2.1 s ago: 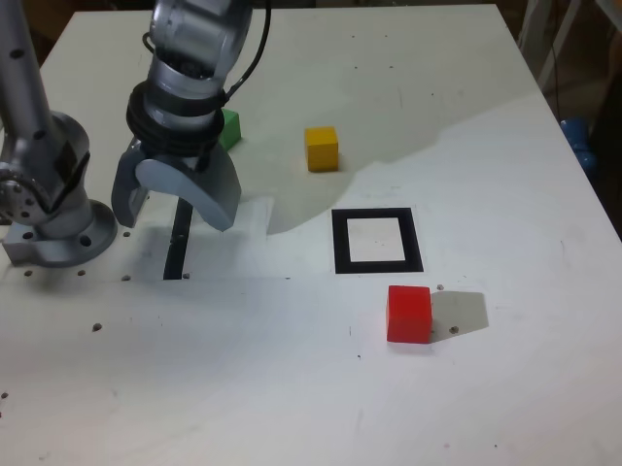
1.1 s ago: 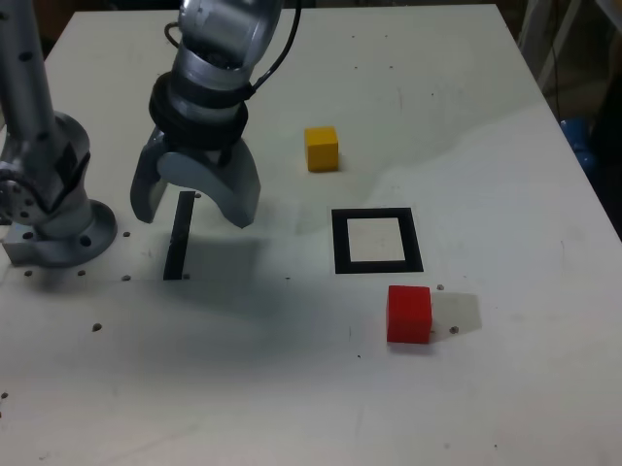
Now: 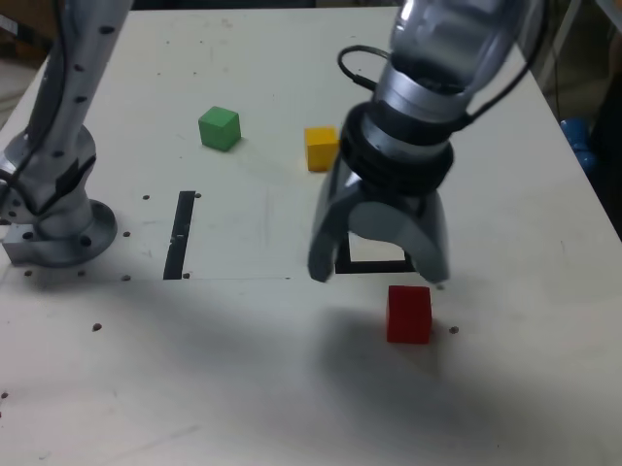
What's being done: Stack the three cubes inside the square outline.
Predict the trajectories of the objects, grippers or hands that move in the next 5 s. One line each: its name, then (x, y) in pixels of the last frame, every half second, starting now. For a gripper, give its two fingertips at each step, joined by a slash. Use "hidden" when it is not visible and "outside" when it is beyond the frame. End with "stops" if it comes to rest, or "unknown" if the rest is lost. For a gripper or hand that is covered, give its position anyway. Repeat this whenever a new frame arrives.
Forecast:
red cube: (409, 315) (409, 315) (402, 314) (387, 312) (376, 264) (372, 219) (382, 225) stops
gripper: (419, 291)/(327, 263) (424, 321)/(355, 299) (392, 321)/(364, 312) (391, 320)/(363, 310) (374, 257)/(347, 248) (378, 229)/(352, 221) (422, 245)/(359, 224) (430, 238)/(354, 213) (377, 152)/(303, 134) (361, 151)/(294, 135) (333, 164)/(296, 154)

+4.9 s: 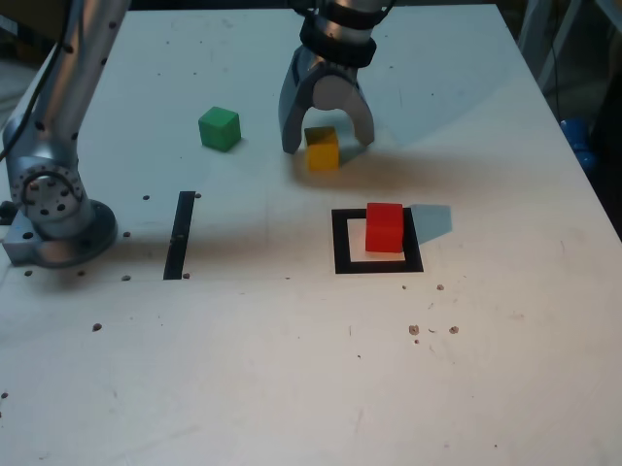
yellow cube: (322, 149) (322, 149) (316, 149) (342, 149) (372, 156) (387, 188) (387, 202) stops
gripper: (344, 162)/(296, 150) (323, 160)/(299, 154) (323, 161)/(300, 155) (346, 149)/(321, 142) (387, 173)/(358, 165) (399, 206)/(370, 197) (440, 222)/(360, 196) (432, 213)/(352, 186) (346, 141)/(269, 121) (266, 125)/(193, 100) (253, 117)/(186, 78)

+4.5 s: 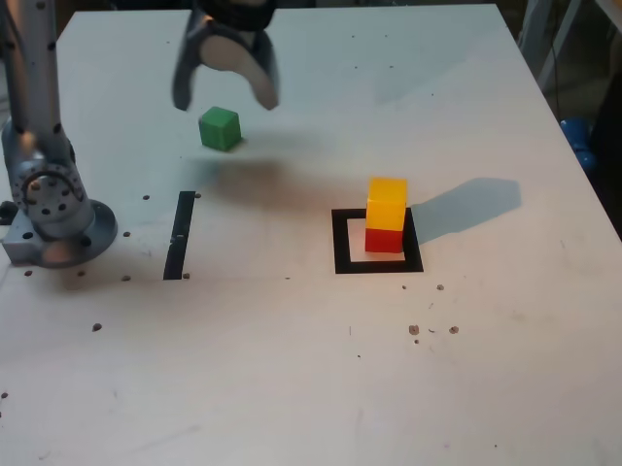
green cube: (220, 128) (220, 128) (220, 128) (220, 128) (218, 129) (215, 130) (212, 131) (224, 129) (263, 121) (308, 125) (348, 145)
gripper: (266, 125)/(193, 100) (253, 117)/(186, 78) (247, 128)/(183, 91) (248, 142)/(189, 107) (235, 147)/(191, 121) (218, 139)/(194, 125) (219, 140)/(196, 127) (233, 142)/(209, 128) (277, 125)/(251, 108) (326, 138)/(297, 125) (370, 157)/(338, 145)

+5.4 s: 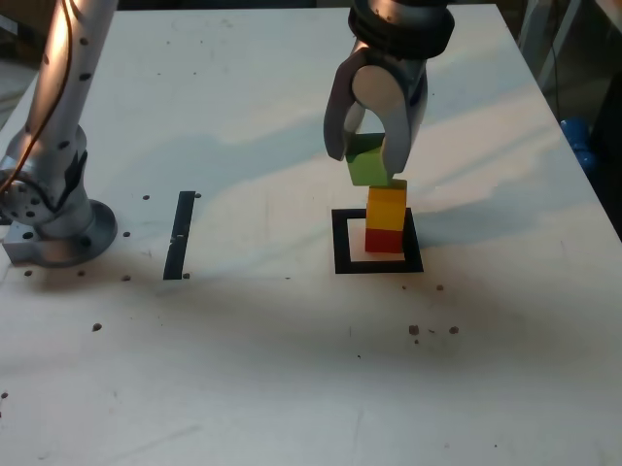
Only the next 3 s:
green cube: (370, 159) (386, 168) (395, 176) stops
gripper: (388, 170)/(356, 158) (406, 177)/(370, 163) (457, 194)/(368, 160) (411, 172)/(322, 137) (311, 168)/(226, 135) (245, 219)/(164, 189) unknown

